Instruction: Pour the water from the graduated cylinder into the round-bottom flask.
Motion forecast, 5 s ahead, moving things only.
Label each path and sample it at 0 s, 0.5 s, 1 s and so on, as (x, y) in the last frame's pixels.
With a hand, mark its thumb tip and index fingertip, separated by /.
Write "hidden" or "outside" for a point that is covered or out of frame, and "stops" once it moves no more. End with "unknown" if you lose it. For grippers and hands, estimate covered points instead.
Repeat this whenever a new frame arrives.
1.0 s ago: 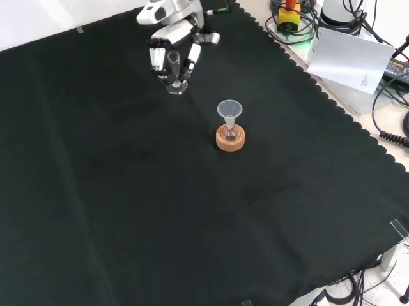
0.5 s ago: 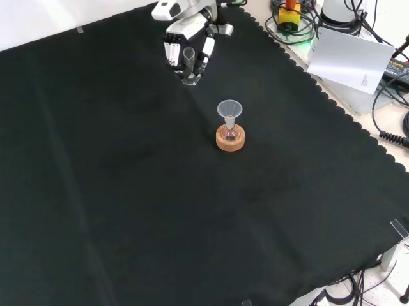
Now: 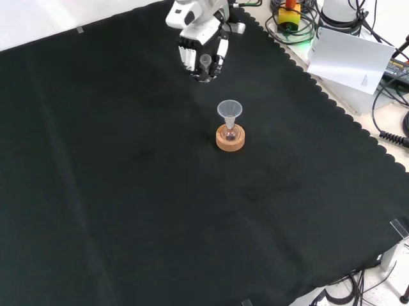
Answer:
clear graduated cylinder: (204, 68) (210, 70) (215, 72) (220, 75) (222, 77) (224, 80) (225, 82) (224, 83) stops
white five-fingered robot hand: (212, 73)/(197, 74) (217, 74)/(203, 77) (222, 74)/(209, 80) (228, 75)/(214, 83) (229, 76)/(216, 85) (231, 78)/(219, 87) (231, 79)/(219, 88) (230, 80)/(218, 88) stops

